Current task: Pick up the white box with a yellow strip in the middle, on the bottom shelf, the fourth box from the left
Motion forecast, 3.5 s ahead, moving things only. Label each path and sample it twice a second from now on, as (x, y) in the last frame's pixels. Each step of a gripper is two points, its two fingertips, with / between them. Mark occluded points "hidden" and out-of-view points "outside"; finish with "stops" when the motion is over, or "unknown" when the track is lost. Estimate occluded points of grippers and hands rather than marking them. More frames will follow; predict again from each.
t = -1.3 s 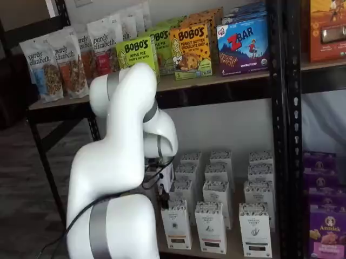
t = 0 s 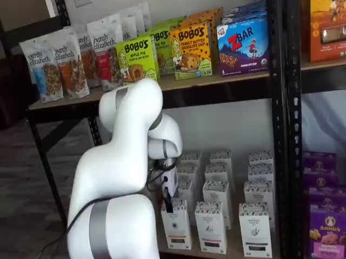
white box with yellow strip: (177, 224) (177, 224) (177, 224) (177, 224) (175, 225) (173, 226) (168, 227) (161, 227)
gripper: (169, 206)/(174, 193) (172, 210)/(176, 196) (172, 215)/(177, 201) (173, 216)/(177, 204) (173, 215)/(176, 206) (170, 214)/(173, 205) (163, 218)/(166, 209) (155, 216)/(159, 207)

